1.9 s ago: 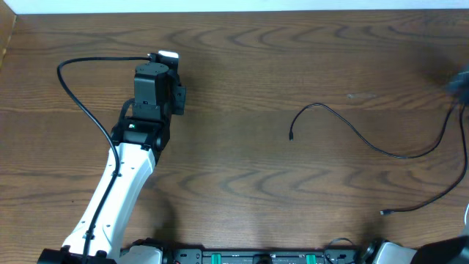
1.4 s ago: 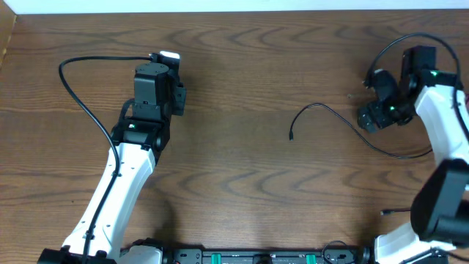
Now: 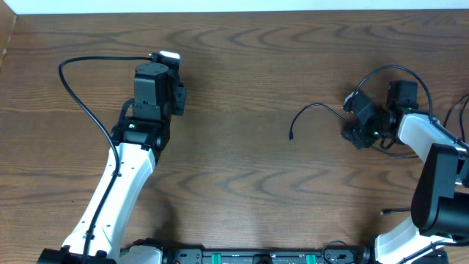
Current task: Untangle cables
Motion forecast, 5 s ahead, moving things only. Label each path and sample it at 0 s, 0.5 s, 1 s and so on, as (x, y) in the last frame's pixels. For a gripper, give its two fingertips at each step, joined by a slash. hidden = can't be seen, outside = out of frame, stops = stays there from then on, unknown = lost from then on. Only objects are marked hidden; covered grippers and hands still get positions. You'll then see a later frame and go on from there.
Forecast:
black cable: (405, 152) (407, 150) (433, 151) (448, 156) stops
robot's left gripper: (158, 78)/(173, 81) (158, 78)/(173, 81) (158, 78)/(173, 81) (158, 78)/(173, 81) (158, 78)/(173, 81) (158, 74)/(173, 76) (155, 68)/(170, 70) (112, 69)/(133, 69) (76, 107)/(100, 105) (78, 107)/(107, 105) (76, 119)/(134, 116)
robot's right gripper: (344, 135)/(360, 121) (355, 125)/(355, 125) (417, 132)/(417, 132) (453, 150)/(468, 161) (430, 95)/(468, 111) (357, 68)/(398, 68) (317, 51)/(361, 44) (367, 71)/(429, 78) (428, 122)/outside (375, 112)/(444, 119) (367, 110)/(435, 115)

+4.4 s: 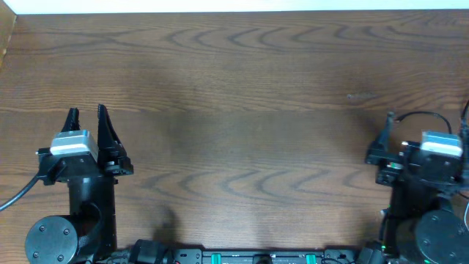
robot's left gripper: (80, 107)/(104, 105) (68, 113)/(130, 109) (81, 124)/(138, 123) (81, 124)/(138, 123) (82, 125)/(138, 123) (82, 125)/(138, 123) (82, 125)/(138, 123) (82, 125)/(138, 123) (85, 127)/(140, 126) (147, 124)/(192, 142) (163, 145)/(200, 159)
robot's right gripper: (387, 117)/(457, 126) (367, 110)/(435, 115) (367, 110)/(435, 115) (367, 110)/(435, 115) (393, 72)/outside (343, 142)/(395, 123) (346, 157)/(389, 151) (347, 157)/(389, 152) (347, 157)/(389, 152) (347, 157)/(389, 152) (347, 146)/(391, 140)

